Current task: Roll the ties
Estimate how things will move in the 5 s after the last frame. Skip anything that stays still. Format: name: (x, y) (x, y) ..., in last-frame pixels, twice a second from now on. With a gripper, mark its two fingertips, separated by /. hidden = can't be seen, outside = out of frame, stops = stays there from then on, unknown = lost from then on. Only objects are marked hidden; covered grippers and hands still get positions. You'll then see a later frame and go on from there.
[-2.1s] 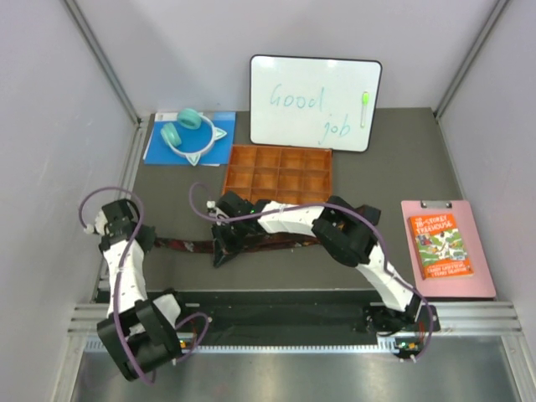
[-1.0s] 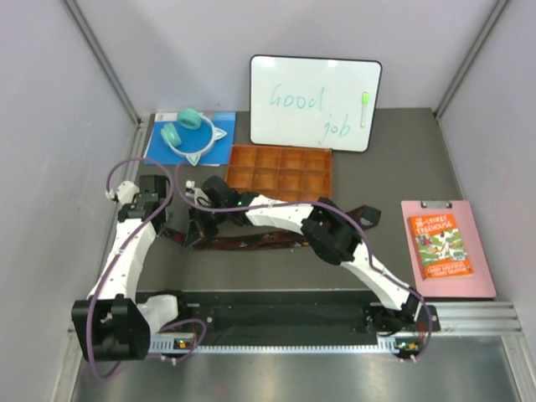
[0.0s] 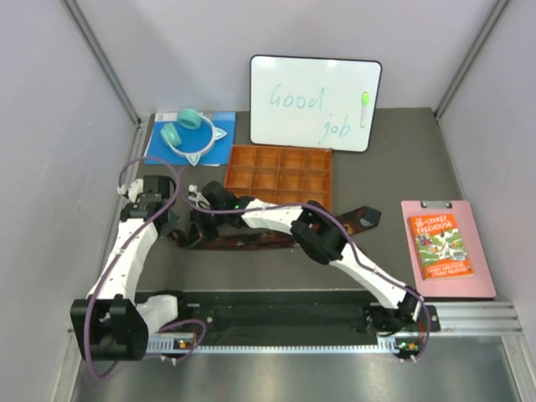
robot's left gripper: (169, 229)/(169, 229) (171, 230)/(171, 229) (179, 228)/(179, 227) (202, 231)/(203, 230) (205, 238)/(215, 232) (196, 223)/(205, 216) (195, 226)/(198, 224) (202, 239)/(202, 239) (203, 243)/(203, 243) (200, 230)/(201, 228) (196, 231)/(198, 230)
robot's right gripper: (186, 248)/(186, 248) (210, 259)/(210, 259) (236, 236)/(236, 236) (267, 236)/(267, 236) (271, 241)/(271, 241) (270, 238)/(270, 238) (251, 234)/(251, 234) (266, 242)/(266, 242) (260, 242)/(260, 242) (236, 245)/(237, 245) (221, 261)/(222, 261)

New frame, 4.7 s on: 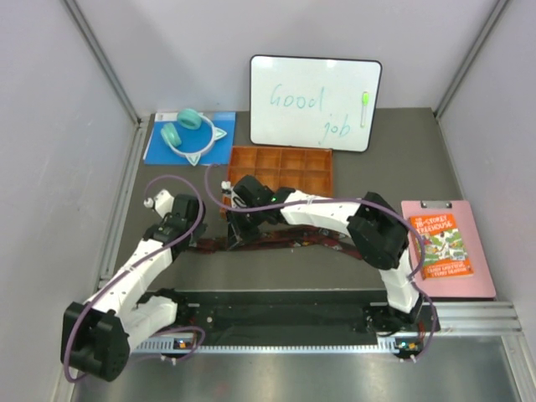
robot's left gripper: (197, 229)/(199, 228) (196, 233)/(198, 231) (193, 236)/(195, 235) (183, 240)/(192, 232) (181, 247)/(188, 239) (187, 252)/(193, 245) (188, 251)/(193, 245) (188, 250)/(193, 244) (180, 243)/(188, 232) (185, 251)/(192, 243) (189, 247)/(193, 242)
robot's right gripper: (227, 249)/(228, 248) (219, 260)/(220, 260) (210, 254)/(211, 254) (209, 247)/(210, 247) (218, 250)/(219, 250) (218, 248)/(219, 248) (205, 242)/(206, 242) (212, 243)/(213, 243) stops

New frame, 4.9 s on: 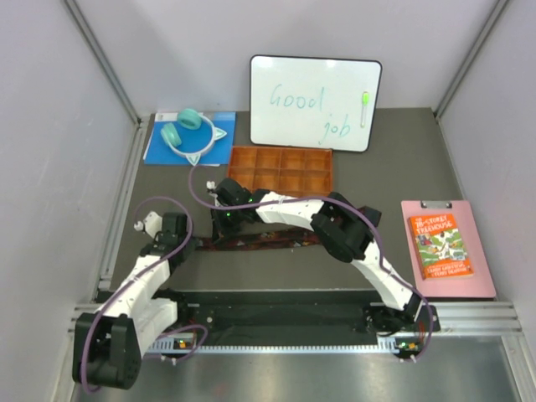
robot's left gripper: (188, 249)/(193, 242) (191, 243)/(191, 243) (189, 233)/(189, 233) (204, 223)/(204, 223) (207, 221)/(207, 221) (198, 224)/(198, 224) (200, 224)/(200, 224) (202, 222)/(202, 222) (203, 224)/(203, 224) (210, 230)/(210, 230) (217, 234)/(217, 234)
robot's right gripper: (212, 243)/(212, 243) (213, 242)/(213, 242) (215, 242)/(215, 242) (228, 240)/(228, 240) (228, 243)/(228, 243) (240, 241)/(240, 241) (220, 240)/(220, 240) (209, 241)/(209, 241) (209, 235)/(209, 235) (214, 238)/(214, 238) (218, 240)/(218, 240)

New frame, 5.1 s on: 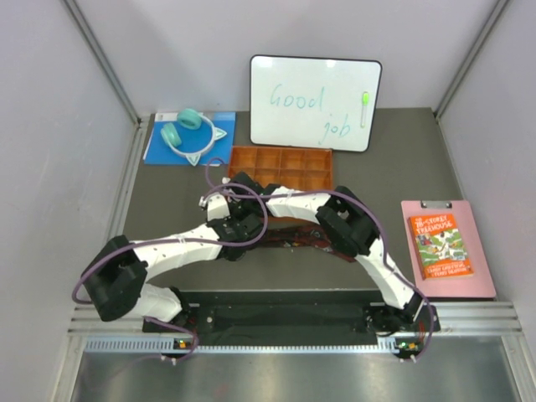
robot's left gripper: (217, 235)/(217, 235) (221, 236)/(221, 236) (222, 238)/(227, 237) (218, 240)/(231, 236) (221, 231)/(227, 228) (211, 258)/(211, 258) (210, 265)/(210, 265) (207, 259)/(207, 259) (209, 247)/(209, 247) (209, 239)/(209, 239) (209, 244)/(209, 244)
robot's right gripper: (219, 240)/(219, 240) (237, 228)/(237, 228) (267, 216)/(268, 216) (275, 220)/(275, 220) (276, 216)/(276, 216) (227, 203)/(228, 203) (219, 222)/(220, 222) (215, 227)/(216, 227) (215, 229)/(215, 229) (218, 230)/(218, 230) (230, 206)/(235, 204)

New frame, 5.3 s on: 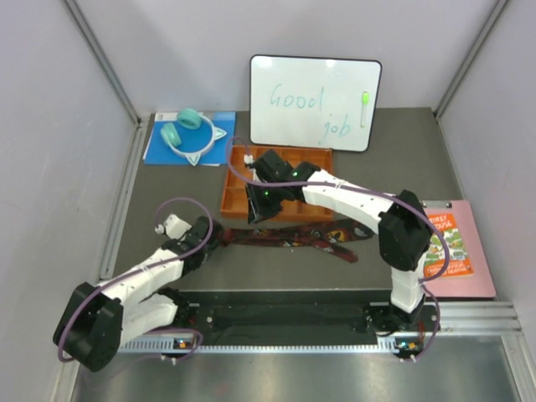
robot's left gripper: (209, 246)/(209, 246) (221, 244)/(221, 244) (224, 248)/(224, 248) (194, 247)/(212, 227) (186, 240)/(204, 224) (191, 240)/(209, 225) (198, 247)/(215, 233) (207, 243)/(221, 230) (214, 240)/(223, 233) (219, 235)/(222, 234) (220, 233)/(222, 232)
robot's right gripper: (249, 224)/(253, 223) (246, 241)/(250, 240) (249, 245)/(253, 244) (230, 230)/(230, 230) (224, 231)/(224, 231) (230, 229)/(230, 229) (237, 235)/(237, 235) stops

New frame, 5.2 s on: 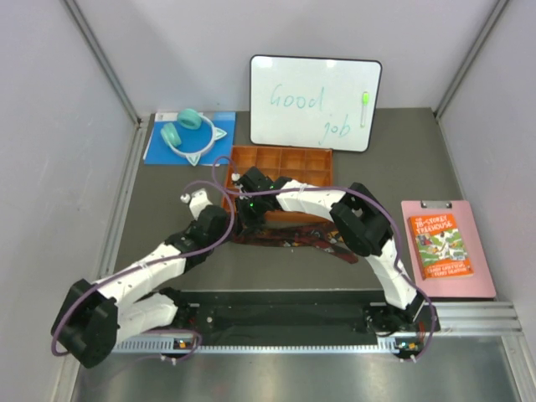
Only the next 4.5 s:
robot's left gripper: (224, 230)/(226, 229) (236, 230)/(238, 229) (248, 229)/(250, 229) (258, 231)/(260, 231) (259, 236)/(263, 237) (255, 237)/(265, 239) (252, 237)/(266, 240) (246, 231)/(246, 231) (224, 233)/(224, 233) (230, 234)/(230, 234)
robot's right gripper: (238, 236)/(238, 236) (240, 236)/(240, 236) (252, 236)/(252, 236) (271, 233)/(271, 233) (298, 220)/(298, 220) (307, 214)/(307, 214) (307, 212)/(307, 212) (284, 207)/(284, 207) (249, 223)/(249, 223) (245, 226)/(245, 226)

